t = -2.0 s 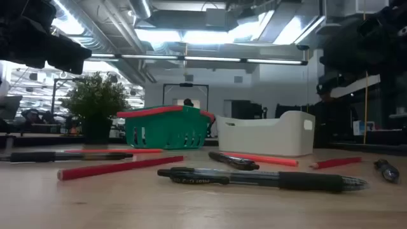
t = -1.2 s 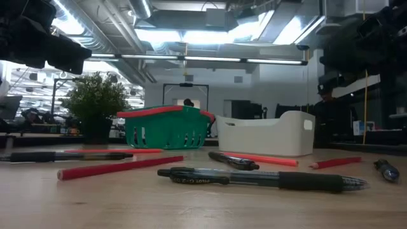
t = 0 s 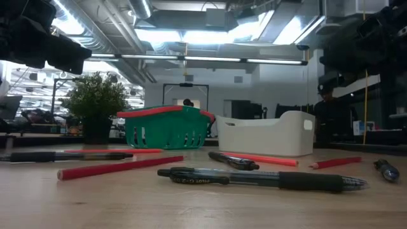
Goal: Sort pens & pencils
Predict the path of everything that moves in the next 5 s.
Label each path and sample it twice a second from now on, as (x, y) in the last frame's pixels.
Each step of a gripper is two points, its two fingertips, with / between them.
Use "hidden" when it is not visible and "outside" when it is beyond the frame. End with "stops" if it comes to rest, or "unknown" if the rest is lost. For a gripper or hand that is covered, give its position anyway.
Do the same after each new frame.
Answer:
robot's left gripper: (89, 52)/(78, 47) (89, 52)/(78, 47) (90, 47)/(79, 42) (96, 14)/(87, 6) outside (68, 37)/(62, 28) (65, 39)/(59, 31) (70, 36)/(64, 27) (70, 37)/(64, 28) (70, 39)/(65, 31) (70, 45)/(65, 37)
robot's right gripper: (332, 54)/(321, 63) (333, 43)/(322, 54) (334, 36)/(323, 49) (346, 4)/(331, 19) outside (353, 43)/(351, 58) (365, 76)/(355, 87) (370, 93)/(348, 101) (376, 126)/(349, 123) (362, 138)/(336, 134) (355, 137)/(329, 134)

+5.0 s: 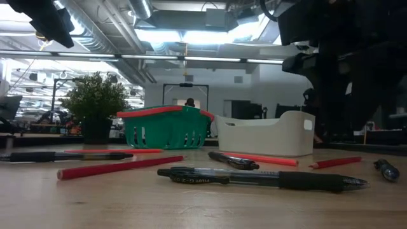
red pencil: (336, 163) (339, 163) (342, 163) (346, 164) (350, 165) (351, 164) (345, 161) (327, 163) (324, 162) (319, 157) (319, 159)
black pen: (387, 170) (387, 170) (387, 170) (390, 171) (394, 172) stops
orange pencil: (258, 158) (258, 158) (258, 158) (258, 158) (258, 158) (258, 158) (258, 158) (258, 158) (254, 158) (237, 155) (235, 155)
robot's right gripper: (355, 137)/(329, 134) (358, 164)/(332, 157) (351, 181)/(326, 173) (348, 181)/(327, 174) (339, 179)/(338, 178) (319, 162)/(319, 162) (321, 153)/(321, 153) (331, 153)/(330, 153) (331, 155)/(317, 152) (340, 185)/(324, 179) (327, 160)/(312, 156)

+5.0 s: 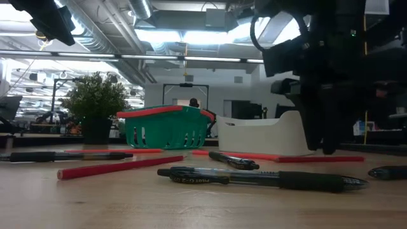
red pencil: (319, 159) (319, 159) (319, 159) (323, 160) (326, 160) (325, 156) (325, 153) (319, 151) (296, 131) (259, 93) (230, 77)
robot's left gripper: (71, 42)/(65, 34) (71, 43)/(65, 34) (71, 43)/(65, 34) (71, 43)/(65, 34) (71, 43)/(65, 34) (71, 43)/(65, 34) (71, 43)/(65, 34) (71, 43)/(65, 34) (72, 46)/(66, 38) (72, 58)/(66, 52) (78, 58)/(71, 53)
robot's right gripper: (327, 160)/(312, 156) (317, 166)/(305, 161) (309, 172)/(298, 167) (313, 177)/(307, 174) (309, 169)/(307, 168) (312, 165)/(311, 165) (304, 155)/(302, 155) (300, 154)/(299, 154) (275, 126)/(274, 125) (239, 88)/(239, 88) (208, 65)/(208, 65)

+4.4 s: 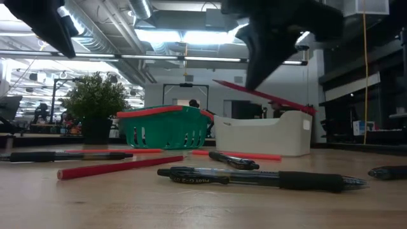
red pencil: (265, 96) (236, 81) (207, 65) (179, 50) (173, 45) (167, 69) (164, 82) (162, 94) (168, 101) (175, 109) hidden
robot's left gripper: (72, 57)/(66, 51) (76, 58)/(69, 53) (93, 58)/(88, 56) (114, 65)/(114, 65) (127, 64)/(129, 65) (114, 61)/(117, 62) (109, 64)/(111, 64) (110, 63)/(112, 63) stops
robot's right gripper: (247, 93)/(247, 93) (214, 69)/(213, 69) (191, 59)/(191, 59) (175, 45)/(175, 45) (167, 37)/(167, 36) (158, 57)/(159, 57) (156, 63)/(157, 63) (159, 89)/(160, 89) (164, 96)/(164, 96) (169, 104)/(169, 104) (165, 94)/(165, 94)

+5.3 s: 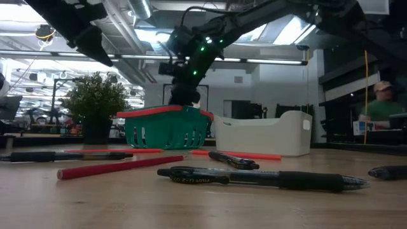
robot's right gripper: (165, 115)/(165, 114) (167, 114)/(167, 113) (167, 114)/(167, 113) (165, 114)/(165, 113) (165, 114)/(165, 111) (162, 68)/(161, 68) (184, 92)/(181, 92) (198, 125)/(199, 124) (208, 137)/(210, 137) (207, 144)/(209, 145) (214, 152)/(216, 153)

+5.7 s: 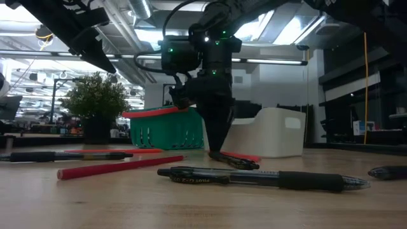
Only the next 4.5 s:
orange pencil: (234, 155) (234, 155) (234, 155) (234, 155) (234, 155) (234, 155) (234, 155) (234, 155) (234, 155) (245, 155)
robot's right gripper: (212, 154)/(214, 155) (216, 137)/(218, 137) (205, 122)/(207, 122) (226, 132)/(227, 131) (237, 132)/(238, 130) (237, 131)/(237, 131) (244, 130)/(244, 130) (229, 132)/(230, 132) (228, 151)/(228, 150) (246, 157)/(246, 156)

